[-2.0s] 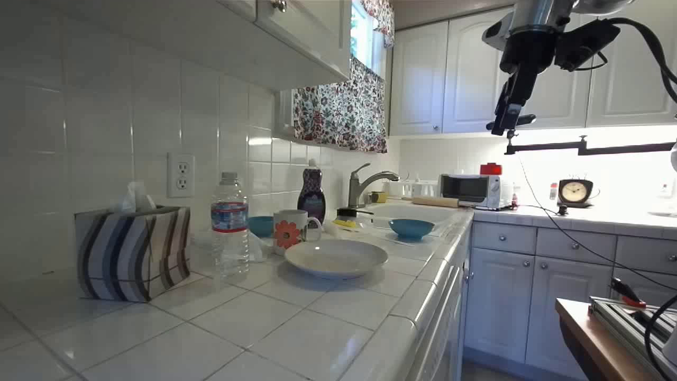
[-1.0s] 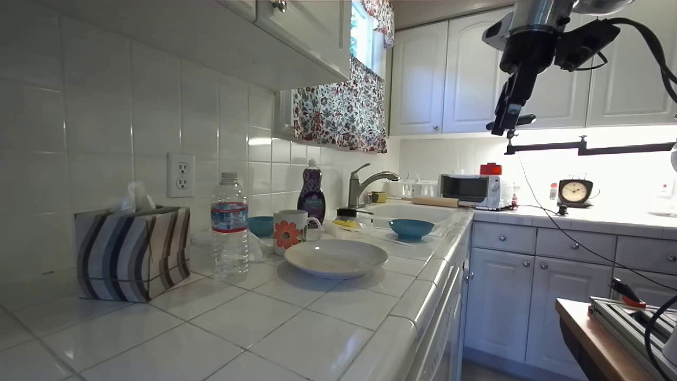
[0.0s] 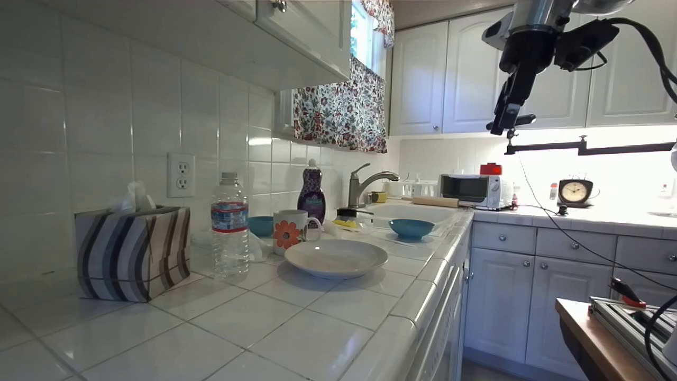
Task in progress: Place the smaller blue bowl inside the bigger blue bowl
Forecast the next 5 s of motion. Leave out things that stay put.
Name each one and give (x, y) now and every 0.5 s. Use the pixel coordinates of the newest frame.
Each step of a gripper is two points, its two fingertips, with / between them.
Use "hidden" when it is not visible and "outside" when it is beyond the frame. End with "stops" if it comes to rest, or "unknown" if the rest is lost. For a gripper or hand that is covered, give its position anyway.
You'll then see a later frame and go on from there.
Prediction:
gripper: (495, 135)/(503, 129) (445, 121)/(445, 120) (388, 117)/(382, 119) (367, 145)/(359, 149) (360, 160)/(351, 166) (359, 171)/(349, 178) (347, 191)/(335, 198) (326, 195)/(311, 202) (310, 206)/(294, 212) (299, 212)/(283, 217) (293, 216)/(277, 222)

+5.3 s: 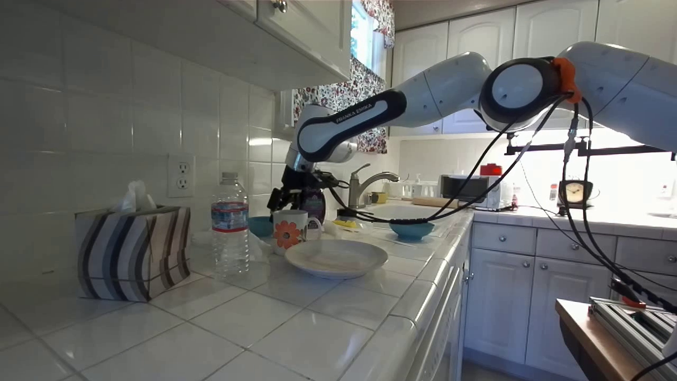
small blue bowl: (263, 226) (263, 226) (263, 226) (264, 226) (264, 226) (266, 223) (267, 220) (264, 222) (272, 216) (289, 205) (318, 207)
gripper: (291, 218)/(273, 223) (282, 224)/(271, 227) (279, 228)/(273, 230) (279, 228)/(276, 229) (281, 229)/(278, 229) (280, 224)/(277, 225) (283, 223)/(280, 224) (280, 226)/(277, 226) (284, 221)/(280, 222) (302, 213)/(298, 214) (325, 211)/(321, 212)

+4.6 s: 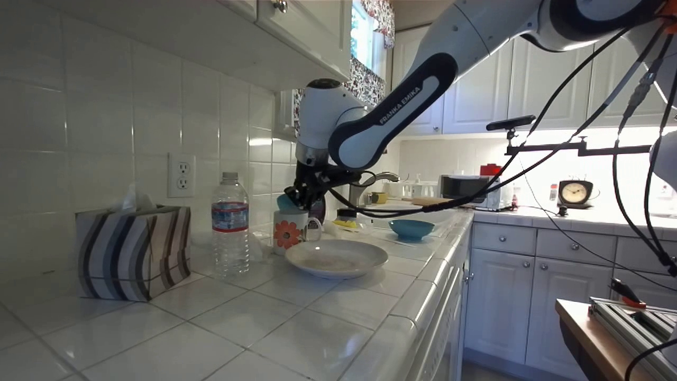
small blue bowl: (293, 204) (324, 208) (364, 208) (392, 203) (396, 205) (398, 209) (403, 214) (412, 217) stops
gripper: (305, 212)/(302, 213) (331, 213)/(327, 214) (368, 217)/(364, 217) (393, 211)/(389, 210) (396, 212)/(392, 211) (397, 215)/(393, 214) (405, 220)/(401, 219) (413, 222)/(409, 222) stops

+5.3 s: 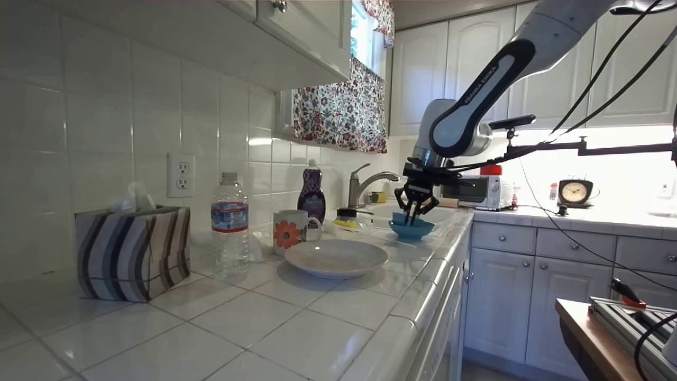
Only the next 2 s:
gripper: (410, 224)/(406, 223) (414, 226)/(399, 222) (412, 220)/(383, 214) (404, 215)/(377, 217) (414, 205)/(393, 215)

